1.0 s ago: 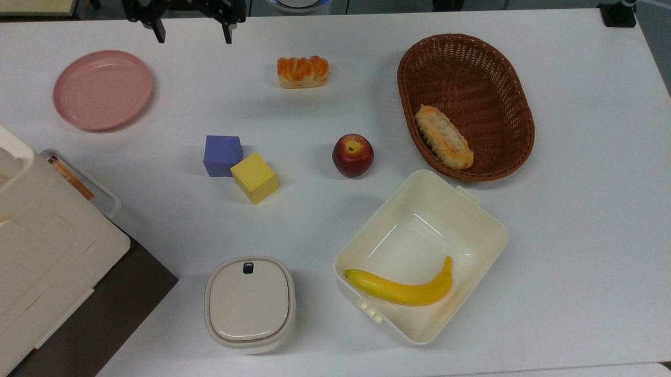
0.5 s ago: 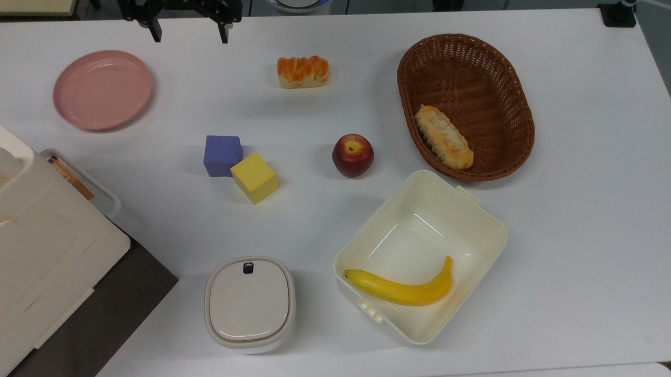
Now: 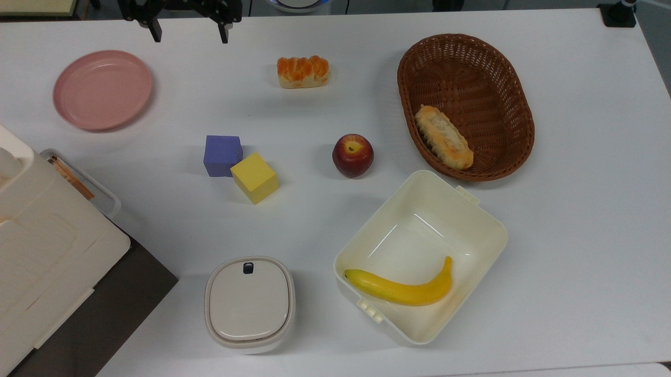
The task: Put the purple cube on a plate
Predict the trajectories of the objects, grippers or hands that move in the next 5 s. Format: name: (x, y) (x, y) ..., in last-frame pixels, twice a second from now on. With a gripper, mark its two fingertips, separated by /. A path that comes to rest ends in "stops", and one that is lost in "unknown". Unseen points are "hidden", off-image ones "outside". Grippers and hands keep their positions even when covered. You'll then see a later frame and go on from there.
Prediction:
purple cube: (223, 156) (223, 156) (223, 156) (223, 156) (223, 156) (223, 156) (223, 156) (223, 156) (222, 156) (214, 158) (202, 156)
gripper: (161, 35)/(221, 37) (161, 35)/(221, 37) (158, 34)/(218, 36) (156, 34)/(217, 36) (158, 35)/(218, 36) (163, 50)/(221, 51) (186, 92)/(237, 91) (204, 135)/(250, 133) (201, 145)/(246, 143) (189, 151)/(234, 150) (189, 153)/(218, 153)

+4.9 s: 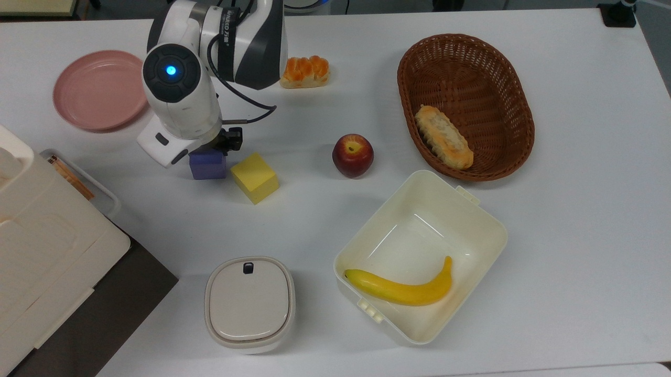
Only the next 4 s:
purple cube: (208, 159) (184, 146) (158, 125) (131, 89) (111, 73) (111, 87) (114, 94) stops
gripper: (189, 153)/(222, 152) (181, 150)/(211, 151) (136, 116)/(167, 117) (118, 82)/(149, 83) (97, 61)/(126, 62) (97, 80)/(125, 82) (82, 79)/(127, 82) (89, 79)/(140, 82) (146, 67)/(202, 64)

